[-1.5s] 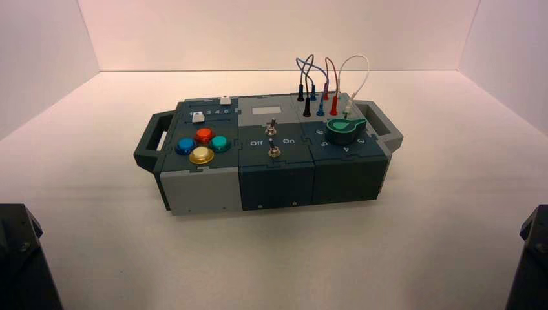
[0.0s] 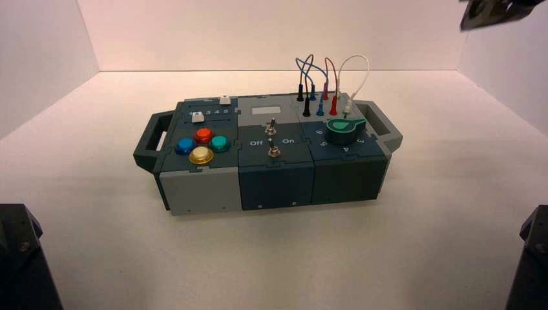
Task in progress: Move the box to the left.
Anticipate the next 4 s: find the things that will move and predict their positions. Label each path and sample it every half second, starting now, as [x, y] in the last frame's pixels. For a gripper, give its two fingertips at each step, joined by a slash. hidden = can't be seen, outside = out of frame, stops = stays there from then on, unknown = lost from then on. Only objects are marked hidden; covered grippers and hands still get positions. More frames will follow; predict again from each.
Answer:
grey control box with buttons and wires: [269, 151] [269, 151] [269, 151] [269, 151] [262, 151] [236, 155] [200, 159] [174, 163] [169, 164]
robot's left gripper: outside outside outside outside outside outside [110, 1]/[110, 1] stops
robot's right gripper: [475, 23]/[475, 23] [430, 80]/[430, 80] [413, 109]/[413, 109] [402, 120]/[403, 120] [390, 123]/[390, 123] [365, 125]/[365, 125] [331, 128]/[331, 128] [307, 130]/[307, 130] [306, 94]/[307, 94]

